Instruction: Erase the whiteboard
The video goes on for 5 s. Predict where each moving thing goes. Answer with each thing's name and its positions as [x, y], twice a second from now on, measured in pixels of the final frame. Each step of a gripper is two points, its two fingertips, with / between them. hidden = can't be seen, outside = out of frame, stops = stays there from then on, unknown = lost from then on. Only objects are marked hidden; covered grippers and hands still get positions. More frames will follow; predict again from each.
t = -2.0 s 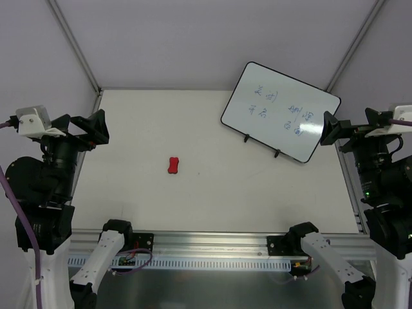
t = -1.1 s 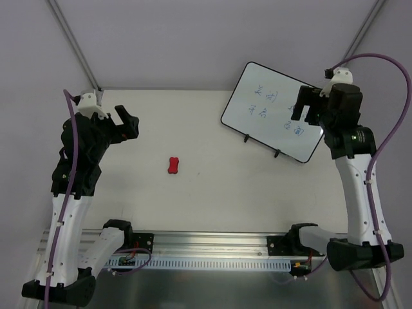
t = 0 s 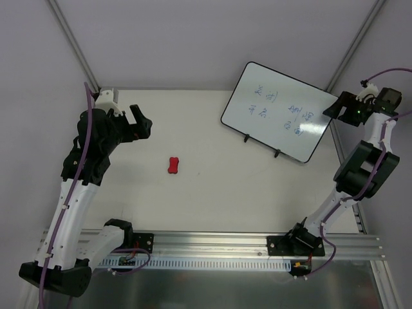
black-framed whiteboard: [279, 111] [279, 111] [279, 110] [277, 111] [281, 106] [278, 91] [269, 70] [225, 110] [226, 112] [226, 119] [225, 126]
robot's left gripper: [126, 123]/[151, 121] [132, 122]/[155, 120] [136, 121]/[159, 119] [138, 121]/[161, 120] [139, 122]/[162, 122] [140, 123]/[162, 123] [139, 126]/[161, 125] [138, 133]/[159, 131] [146, 143]/[166, 140] [158, 153]/[177, 149] [164, 159]/[180, 156]
robot's right gripper: [324, 113]/[338, 118] [321, 110]/[331, 113] [322, 111]/[325, 112] [318, 113]/[318, 113] [319, 109]/[319, 109] [326, 90]/[326, 90] [312, 70]/[312, 70] [266, 99]/[266, 99] [263, 105]/[263, 105] [260, 123]/[260, 123] [258, 139]/[258, 139]

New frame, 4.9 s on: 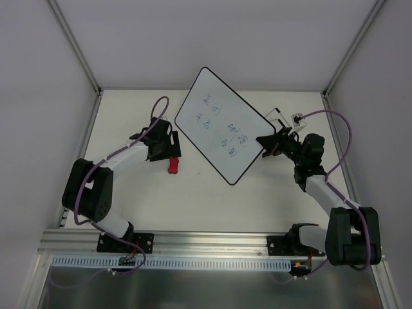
black-framed whiteboard: [225, 126] [225, 127] [224, 127] [223, 129] [222, 131] [220, 133] [215, 139] stops
red bone-shaped eraser: [173, 165] [173, 165] [173, 165] [173, 165] [176, 166] [177, 153] [185, 128] [184, 125] [202, 135] [193, 136] [187, 133]
robot's left gripper: [163, 157]/[179, 155] [166, 162]/[180, 160] [168, 163]/[181, 161] [170, 164]/[180, 162] [172, 165]/[181, 164] [176, 148]/[182, 149] [183, 125]/[188, 125] [181, 122]/[186, 123] [204, 132]/[209, 133] [194, 135]/[199, 136] [180, 131]/[185, 131]
robot's right gripper: [258, 138]/[258, 138] [258, 140]/[258, 140] [257, 140]/[257, 140] [257, 141]/[257, 141] [256, 142]/[256, 142] [255, 144]/[255, 144] [253, 148]/[253, 148] [252, 150]/[252, 150] stops

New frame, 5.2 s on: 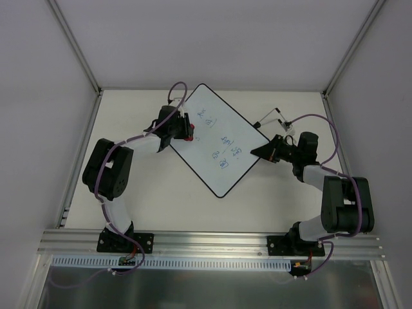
red bone-shaped eraser: [189, 133] [211, 145] [197, 139] [191, 127] [193, 116] [205, 115] [218, 132] [195, 119] [197, 120] [210, 130] [196, 120]
robot's left gripper: [189, 132]/[193, 132] [212, 145]/[216, 146] [189, 136]/[194, 136] [188, 126]/[193, 125] [189, 112]/[193, 112] [205, 114]/[209, 115] [220, 132]/[224, 134] [190, 116]/[194, 116] [197, 117]/[202, 117] [212, 134]/[216, 135] [197, 121]/[202, 121]
robot's right gripper: [252, 152]/[252, 152] [252, 152]/[252, 152] [251, 152]/[251, 152] [251, 152]/[251, 152] [250, 154]/[250, 154] [249, 157]/[249, 157] [248, 158]/[248, 158] stops

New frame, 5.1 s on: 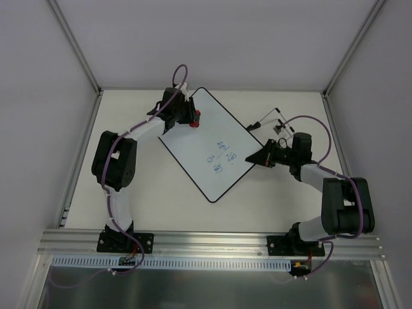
red bone-shaped eraser: [194, 118] [194, 112] [212, 126] [230, 146] [227, 153] [215, 139] [223, 148] [224, 156] [209, 147] [211, 156] [210, 161]
robot's left gripper: [194, 118]/[199, 117] [194, 111]/[199, 111] [211, 125]/[216, 127] [236, 149]/[240, 152] [227, 152]/[231, 154] [211, 133]/[216, 134] [226, 151]/[230, 153] [224, 155]/[229, 157] [207, 145]/[212, 146] [222, 162]/[227, 164] [198, 154]/[203, 155]

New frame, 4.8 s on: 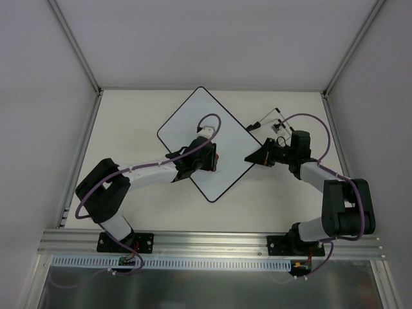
black-framed whiteboard: [210, 144] [210, 143] [210, 142] [210, 142] [210, 141] [209, 141] [208, 140] [213, 131] [234, 115] [260, 95] [285, 85]
red bone-shaped eraser: [213, 162] [206, 159] [224, 173] [210, 165] [181, 171] [156, 182] stops
robot's left gripper: [209, 160]/[214, 161] [198, 154]/[204, 154] [224, 172]/[229, 175] [211, 164]/[216, 165] [178, 166]/[183, 166] [152, 181]/[158, 179] [140, 179]/[160, 172] [134, 163]/[156, 157] stops
robot's right gripper: [246, 159]/[246, 159] [246, 158]/[246, 158] [246, 157]/[246, 157] [246, 156]/[246, 156] [245, 155]/[245, 155] [245, 155]/[245, 155] [244, 153]/[244, 153] [246, 143]/[246, 143] [268, 118]/[268, 118] [294, 102]/[294, 102] [321, 96]/[321, 96]

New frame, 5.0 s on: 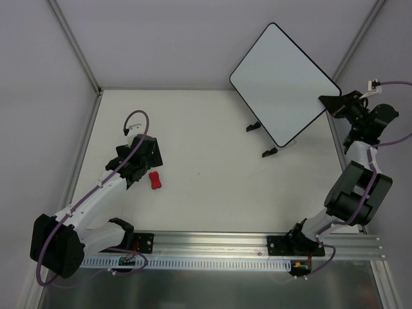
black-framed whiteboard: [285, 85] [291, 96] [288, 109] [288, 113] [288, 114] [291, 116] [294, 117] [294, 118] stops
robot's right gripper: [321, 96]/[321, 96] [329, 104]/[329, 104] [322, 117]/[322, 117] [321, 124]/[321, 124] [319, 128]/[321, 129] [320, 137]/[321, 137] [320, 139]/[321, 139] [319, 140]/[319, 140] [317, 143]/[319, 144] [314, 144]/[320, 148] [316, 148]/[325, 154]

